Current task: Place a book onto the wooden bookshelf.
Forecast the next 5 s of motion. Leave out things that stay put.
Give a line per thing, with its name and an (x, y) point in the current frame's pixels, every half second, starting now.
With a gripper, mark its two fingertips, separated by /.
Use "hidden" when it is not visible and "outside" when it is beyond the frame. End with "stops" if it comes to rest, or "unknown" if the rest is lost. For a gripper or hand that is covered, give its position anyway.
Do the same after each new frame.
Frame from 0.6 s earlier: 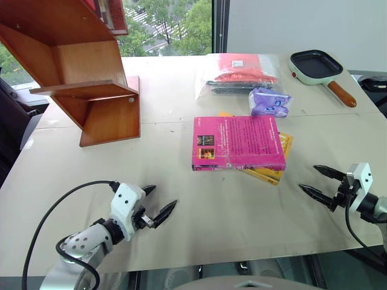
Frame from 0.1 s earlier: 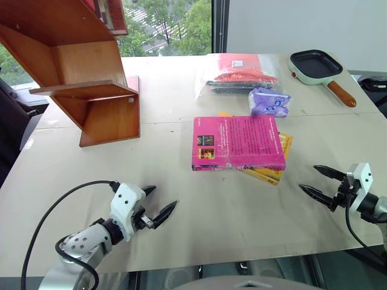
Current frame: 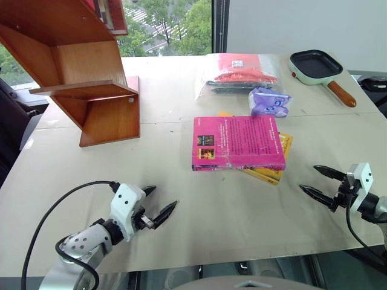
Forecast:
pink book: (237, 143) (237, 143) (237, 143) (234, 144) (231, 146) (229, 149) (228, 154) (230, 156) (236, 156) (239, 157) (236, 131)
left gripper: (156, 186)/(178, 201) (150, 169)/(169, 189) (140, 152)/(158, 177) (140, 153)/(157, 179) (140, 154)/(156, 182) (141, 156)/(156, 184) (143, 156)/(157, 183) (152, 161)/(165, 182) (192, 175)/(200, 172) (214, 168)/(210, 156) (215, 141)/(212, 128)
right gripper: (313, 166)/(299, 185) (306, 135)/(291, 153) (291, 105)/(276, 123) (283, 112)/(274, 124) (275, 118)/(272, 125) (272, 126)/(273, 129) (274, 135)/(277, 139) (283, 138)/(284, 146) (314, 139)/(308, 161) (325, 147)/(315, 175) (324, 138)/(314, 167)

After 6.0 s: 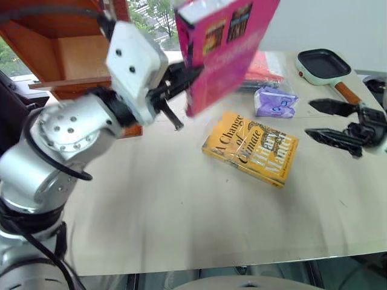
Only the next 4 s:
pink book: (224, 43) (171, 27) (110, 44) (88, 59) (76, 63) (68, 67) (69, 73) (70, 73) (77, 73)
left gripper: (191, 62)/(204, 66) (150, 22)/(156, 39) (96, 37)/(102, 56) (80, 52)/(86, 69) (75, 52)/(78, 70) (71, 52)/(72, 73) (68, 45)/(68, 81) (74, 50)/(84, 89) (146, 132)/(175, 143)
right gripper: (308, 103)/(304, 130) (292, 83)/(291, 109) (281, 74)/(281, 96) (274, 71)/(275, 92) (275, 65)/(276, 87) (275, 61)/(276, 83) (275, 59)/(276, 82) (277, 66)/(277, 89) (290, 112)/(283, 133)

